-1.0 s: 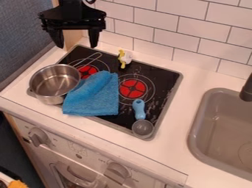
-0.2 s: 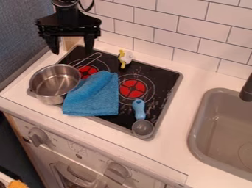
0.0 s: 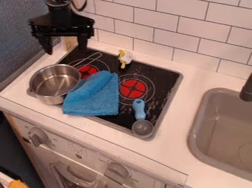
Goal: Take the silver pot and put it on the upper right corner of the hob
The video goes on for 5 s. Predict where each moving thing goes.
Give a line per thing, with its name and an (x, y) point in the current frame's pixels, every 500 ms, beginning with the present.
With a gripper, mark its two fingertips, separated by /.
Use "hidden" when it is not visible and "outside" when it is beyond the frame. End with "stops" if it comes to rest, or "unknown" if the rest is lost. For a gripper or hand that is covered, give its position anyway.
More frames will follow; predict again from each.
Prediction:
silver pot: (56, 83) (56, 83) (56, 83) (56, 83) (56, 83) (59, 82) (55, 78) (50, 68) (65, 56) (103, 47) (136, 59)
black robot gripper: (50, 54)/(83, 53) (29, 58)/(63, 59) (18, 75)/(50, 76) (13, 85)/(44, 84) (23, 90)/(49, 90) (33, 91)/(44, 92) (27, 88)/(35, 86) (20, 76)/(28, 75) (36, 65)/(43, 63) (74, 56)/(81, 54) (107, 66)/(114, 65)

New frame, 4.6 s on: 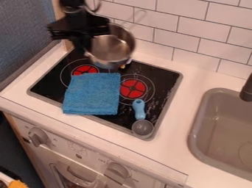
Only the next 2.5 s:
silver pot: (111, 45) (142, 63) (163, 79) (166, 83) stops
black robot gripper: (81, 54)/(89, 52) (113, 69)/(120, 68) (134, 84)/(142, 83) (133, 89)/(147, 88) (127, 82)/(151, 81) (122, 64)/(152, 63)

